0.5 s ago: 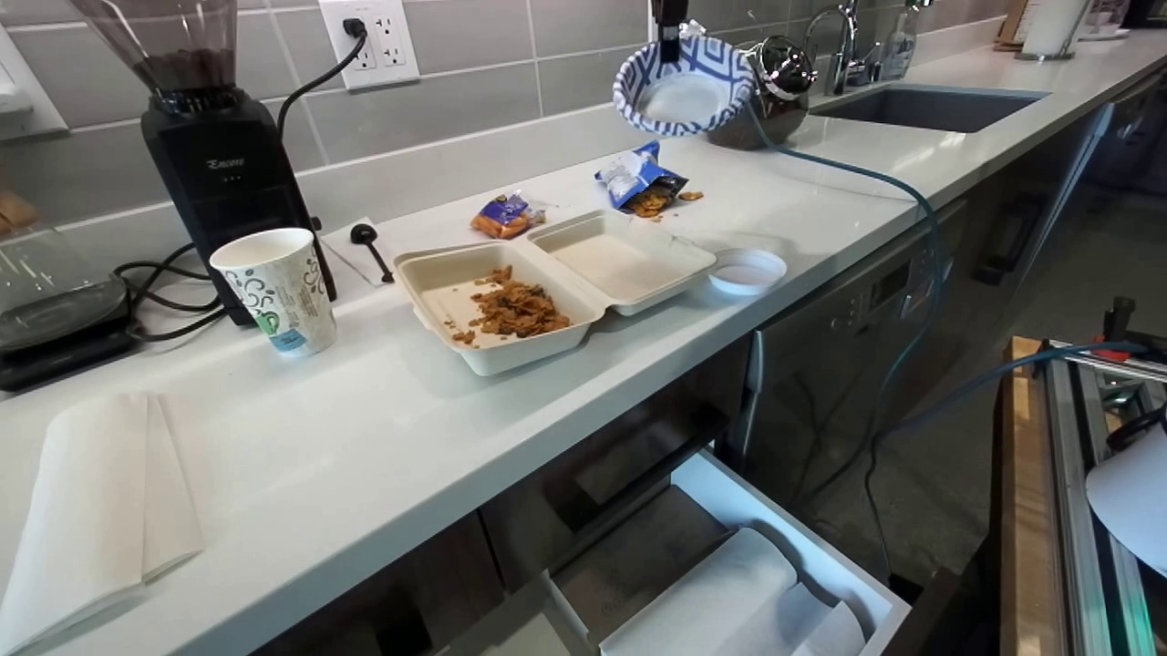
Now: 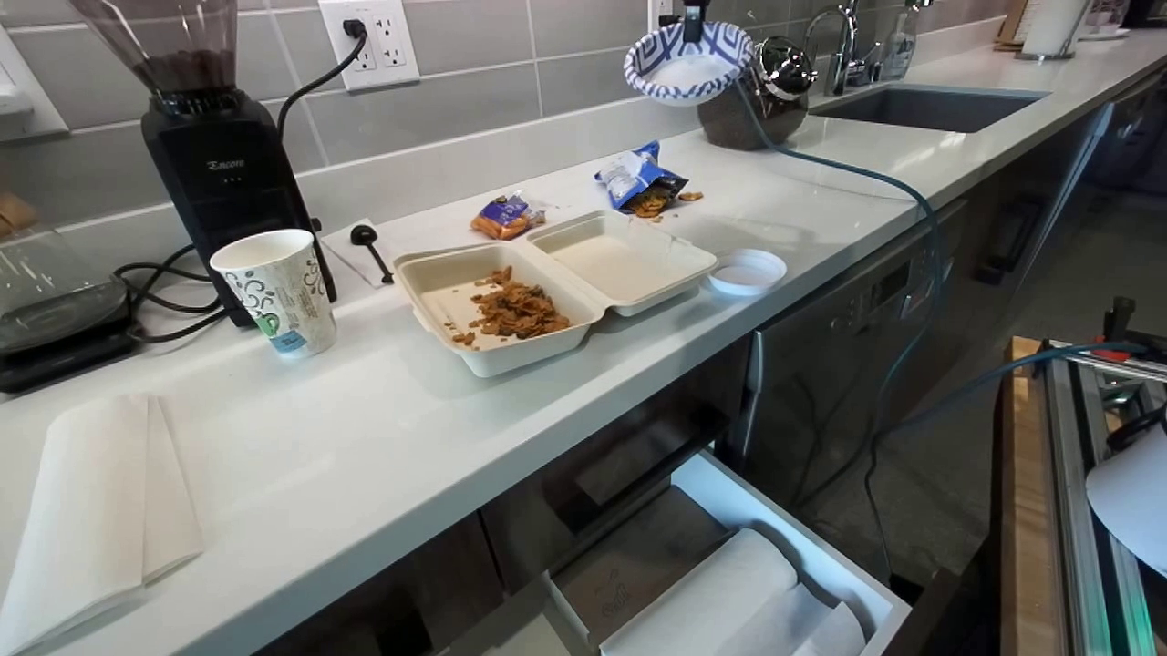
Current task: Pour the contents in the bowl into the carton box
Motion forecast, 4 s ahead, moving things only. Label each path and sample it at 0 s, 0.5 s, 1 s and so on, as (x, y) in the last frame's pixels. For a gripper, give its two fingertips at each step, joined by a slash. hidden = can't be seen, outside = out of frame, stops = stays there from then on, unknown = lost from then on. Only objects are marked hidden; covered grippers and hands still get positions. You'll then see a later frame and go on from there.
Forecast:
blue and white patterned paper bowl: (687, 64) (700, 96) (713, 128) (732, 155) (753, 179) (760, 197) (759, 207) stops
gripper: (695, 41)/(694, 41) (712, 64)/(710, 65) (725, 111)/(722, 112) (747, 134)/(745, 134) (764, 162)/(763, 162) (770, 178)/(769, 179) (767, 173)/(761, 178) (763, 131)/(750, 141) (759, 87)/(744, 101)

